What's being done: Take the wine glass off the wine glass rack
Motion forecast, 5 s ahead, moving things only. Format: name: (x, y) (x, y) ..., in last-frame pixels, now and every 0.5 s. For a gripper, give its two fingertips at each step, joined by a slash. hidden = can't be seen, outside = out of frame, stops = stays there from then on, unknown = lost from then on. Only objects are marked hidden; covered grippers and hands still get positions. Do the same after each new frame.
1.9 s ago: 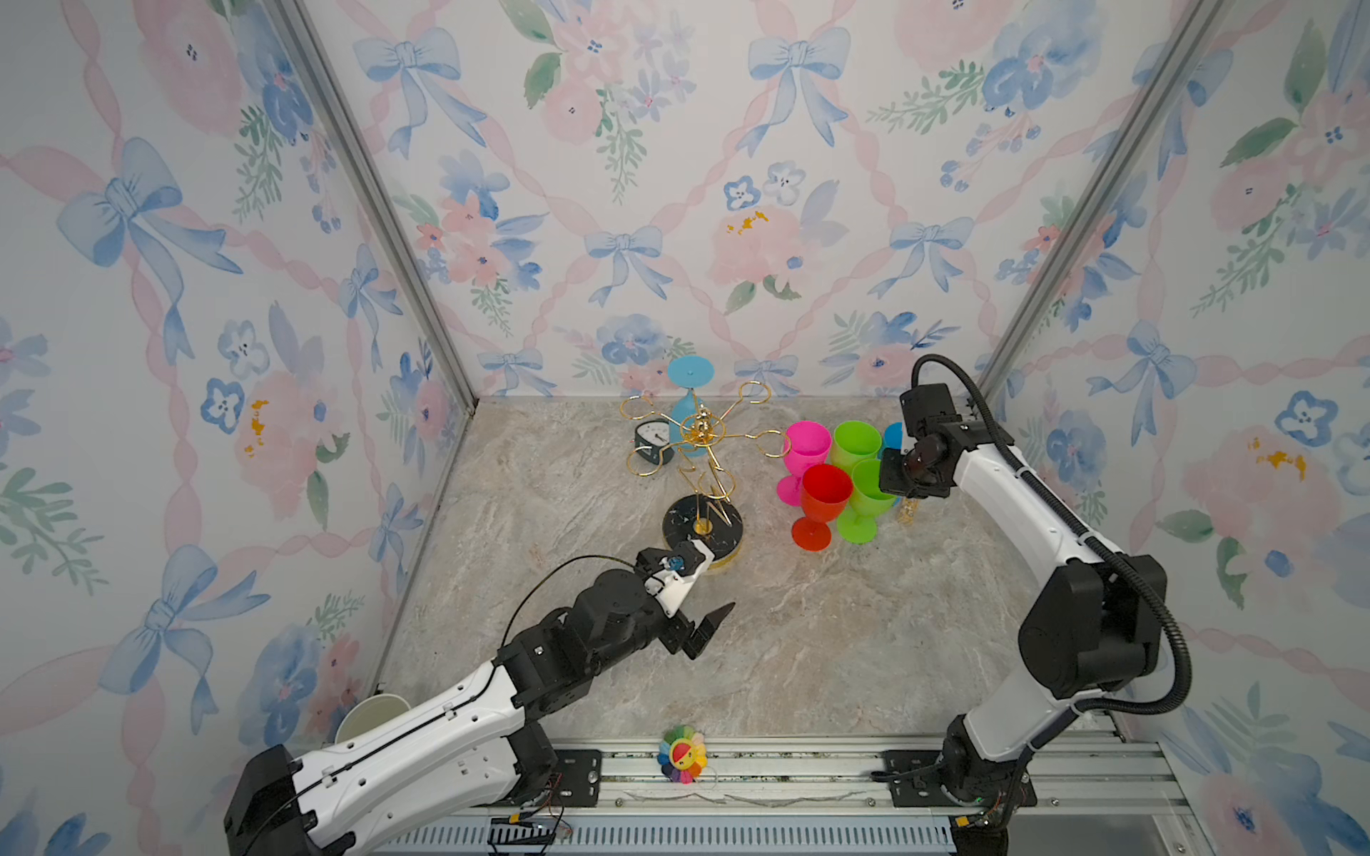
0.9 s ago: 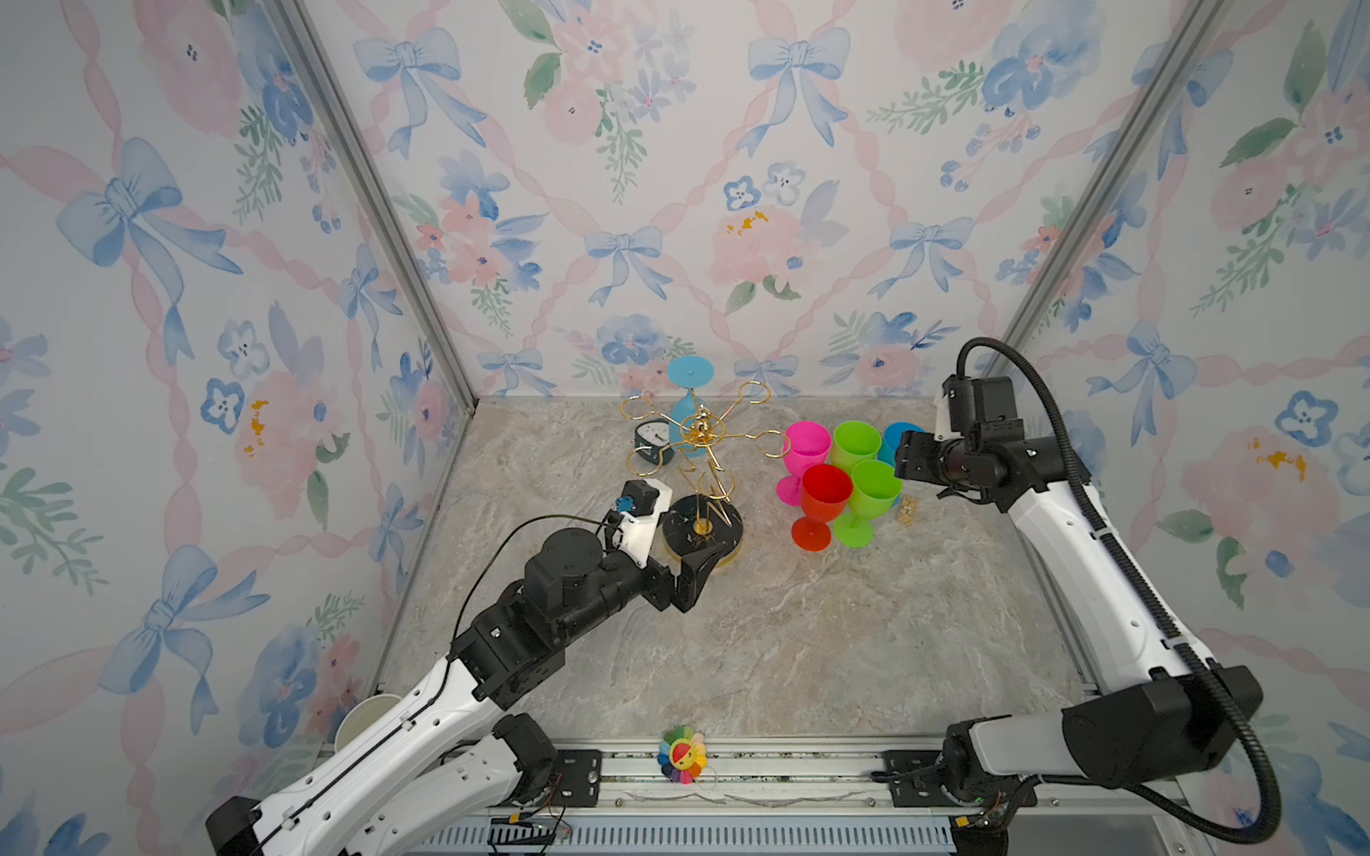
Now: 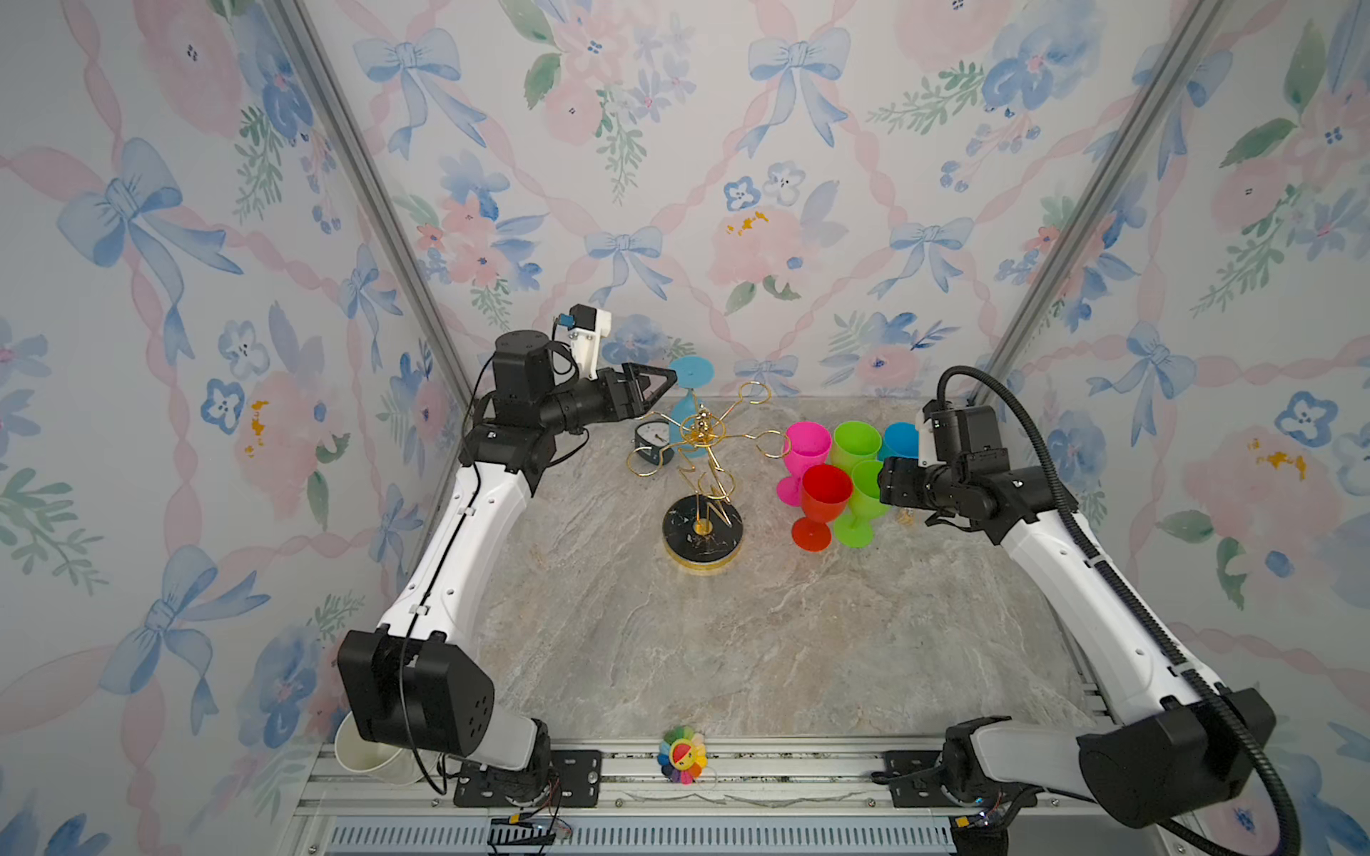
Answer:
robot's left gripper: (648, 381)/(674, 376) (595, 373)/(618, 366) (585, 411)/(608, 405) (611, 413)/(631, 409) (616, 411)/(629, 408) (626, 413)/(635, 411) (627, 435)/(635, 433) (618, 436)/(639, 432) (594, 405)/(623, 394) (625, 385)/(647, 374) (643, 382)/(659, 372)
robot's right gripper: (879, 478)/(923, 482) (840, 478)/(875, 476) (779, 454)/(800, 452) (785, 437)/(797, 439) (782, 439)/(788, 440) (792, 429)/(793, 429) (794, 408)/(795, 408) (788, 401)/(809, 409) (847, 395)/(874, 401) (849, 434)/(876, 440) (848, 446)/(876, 453)

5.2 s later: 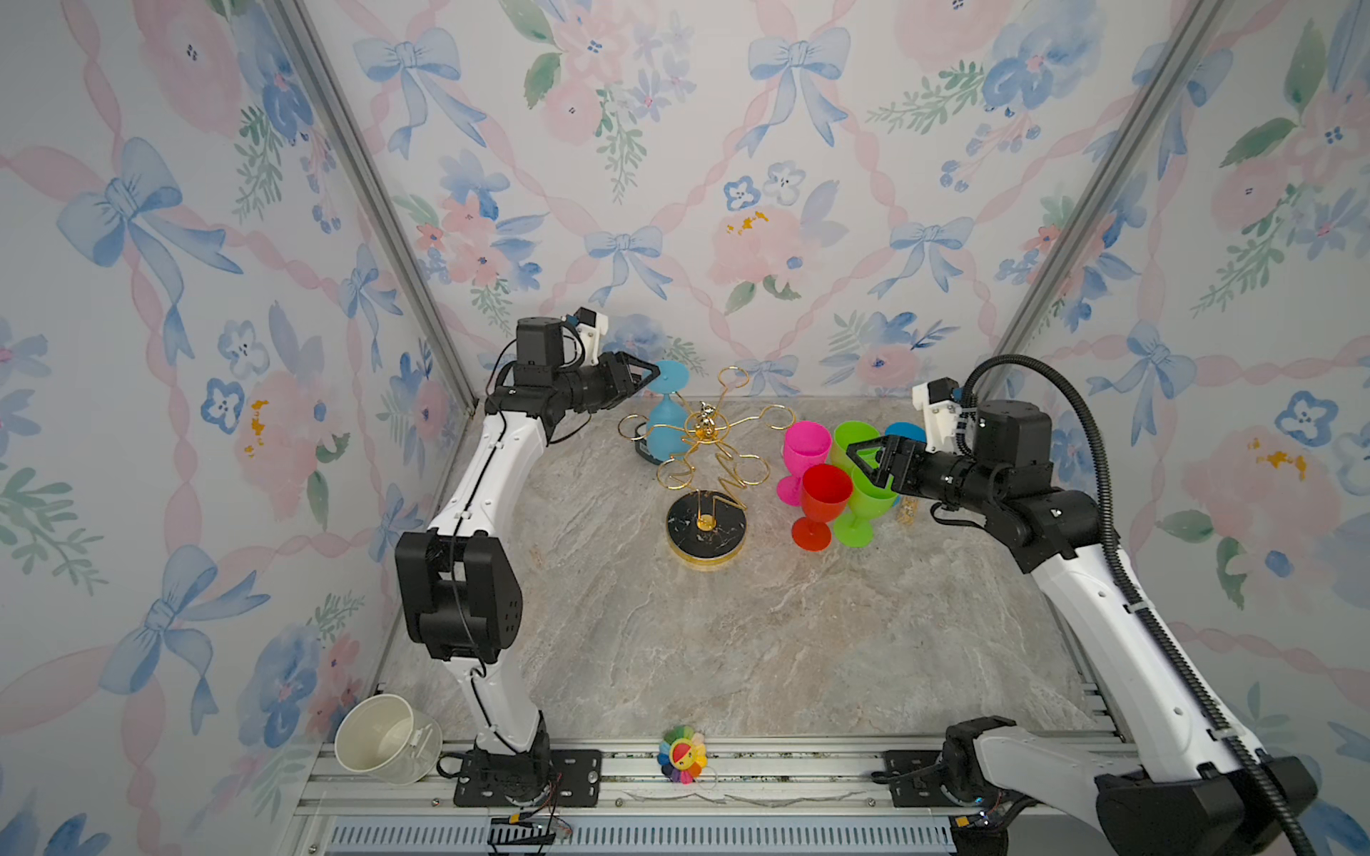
light blue wine glass: (666, 409) (666, 409) (664, 405) (660, 397) (659, 392) (670, 393) (682, 396) (679, 379) (627, 372) (558, 416) (582, 496)
robot's left gripper: (645, 380)/(659, 371) (651, 379)/(658, 374) (651, 375)/(655, 372) (652, 370)/(654, 368) (659, 372)/(660, 371) (667, 373)/(668, 372) (680, 378)/(681, 377) (685, 361)/(687, 360) (628, 323)/(630, 322) (555, 396)/(557, 395) (590, 497)/(592, 496)

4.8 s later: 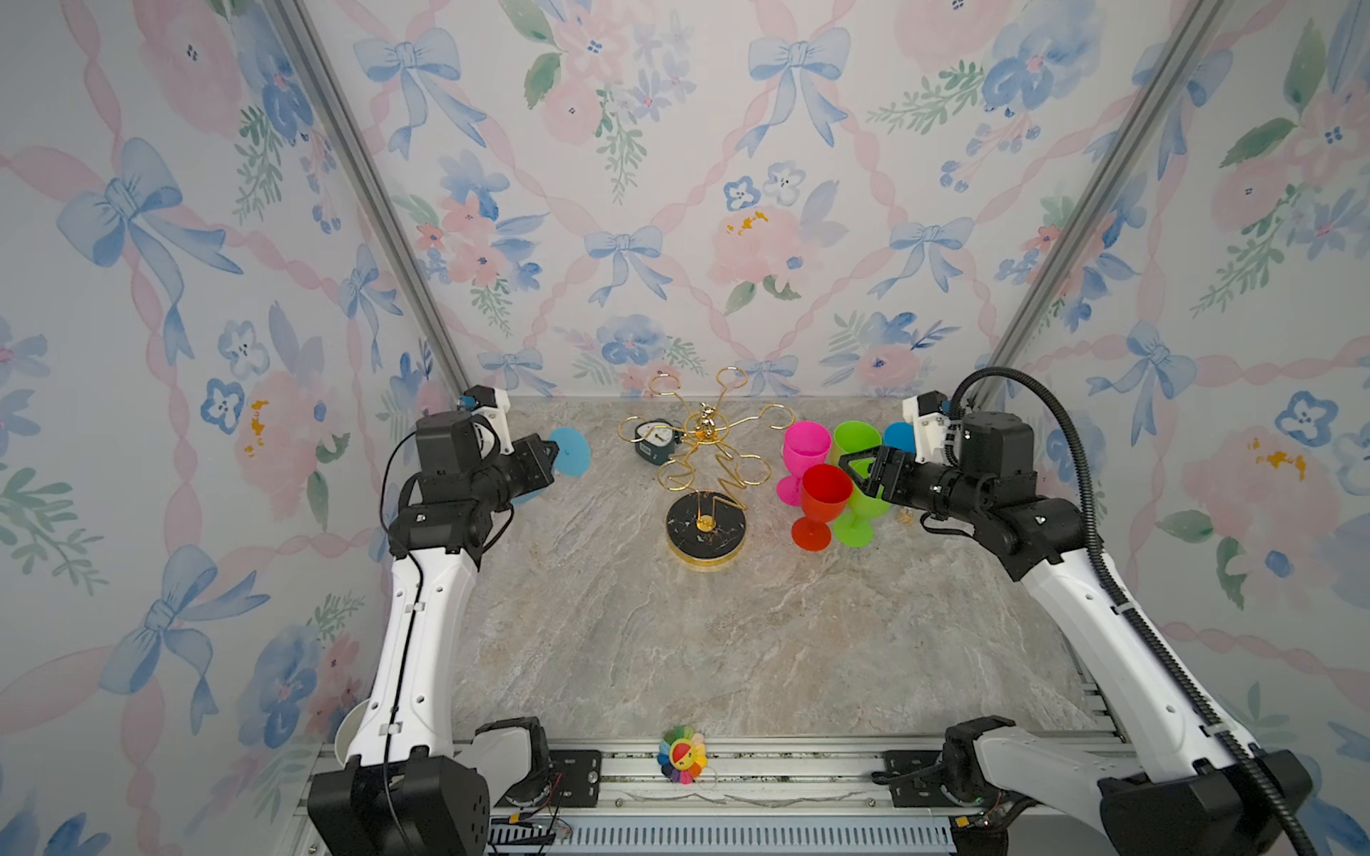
light blue wine glass: (548, 462) (634, 545) (715, 612) (779, 612) (775, 595) (752, 586) (740, 583) (734, 582) (736, 582) (735, 582) (750, 563)
robot's left gripper: (554, 448)/(556, 447) (639, 545)/(641, 546) (720, 628)/(721, 630) (786, 660)/(787, 663) (770, 659)/(770, 662) (738, 643)/(738, 645) (716, 639)/(715, 640) (712, 638)/(711, 639) (712, 639)/(711, 640) (714, 638)/(710, 642) (728, 632)/(711, 652)
robot's right gripper: (840, 461)/(868, 468) (837, 453)/(864, 461) (838, 471)/(867, 481) (837, 504)/(866, 515) (830, 523)/(859, 534) (807, 523)/(835, 529) (784, 536)/(807, 539) (766, 534)/(785, 536) (760, 541)/(773, 542) (764, 546)/(768, 547) (784, 534)/(785, 534)

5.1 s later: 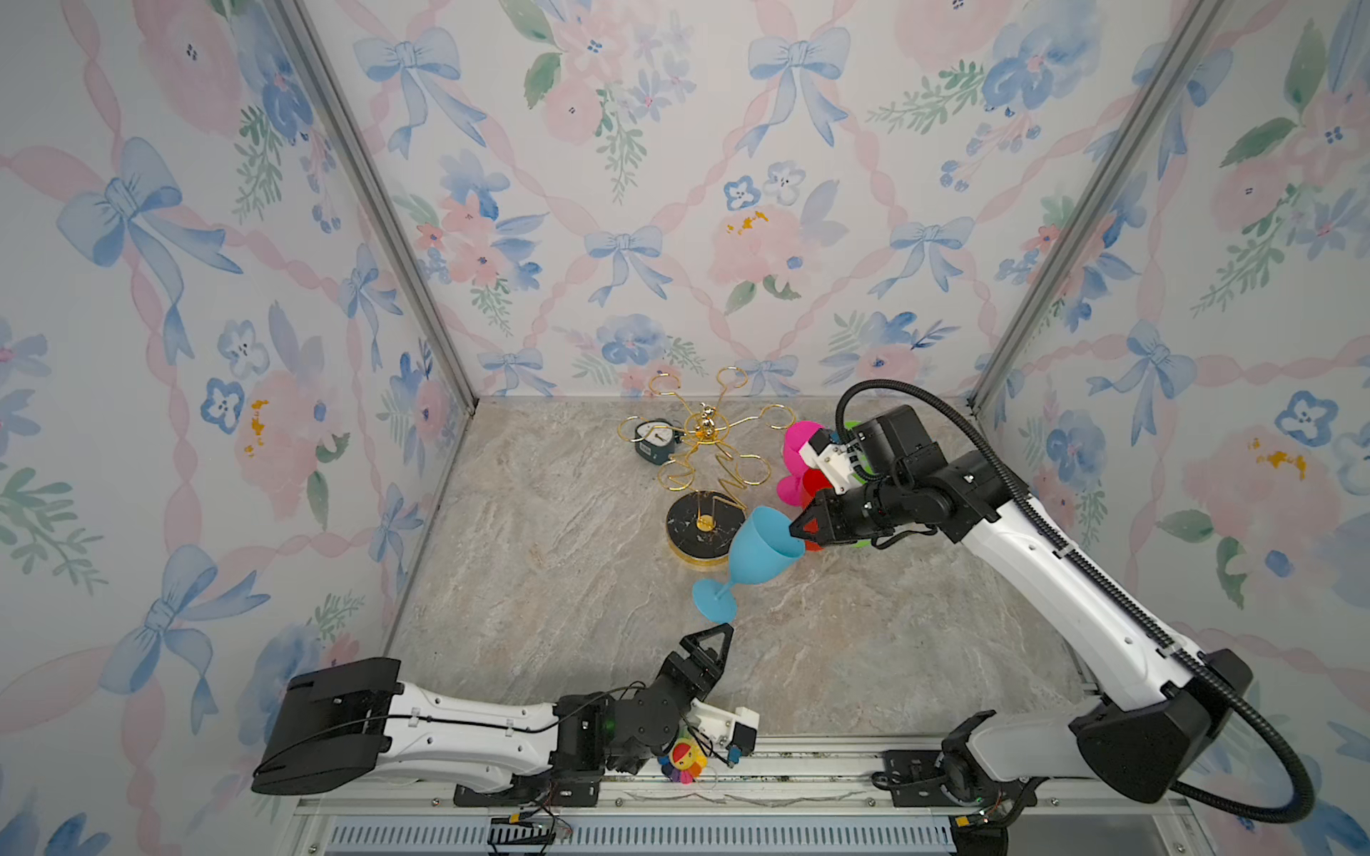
light blue wine glass: (753, 559) (809, 561) (842, 565) (845, 549) (844, 544) (846, 549) stops
robot's left gripper: (731, 628)/(715, 651) (727, 593)/(740, 639) (637, 532)/(690, 566) (589, 521)/(648, 536) (570, 523)/(631, 530) (566, 523)/(626, 528) (556, 523)/(615, 526) (534, 524)/(593, 520) (520, 530)/(577, 523) (520, 526)/(577, 519) (531, 520)/(587, 516)
robot's right gripper: (793, 530)/(794, 530) (846, 535)/(847, 534) (878, 544)/(879, 544) (881, 528)/(882, 528) (880, 525)/(882, 525) (881, 530)/(883, 530) (874, 522)/(894, 522) (902, 481)/(951, 492) (924, 519)/(977, 536) (920, 523)/(972, 538) (910, 517)/(961, 530)

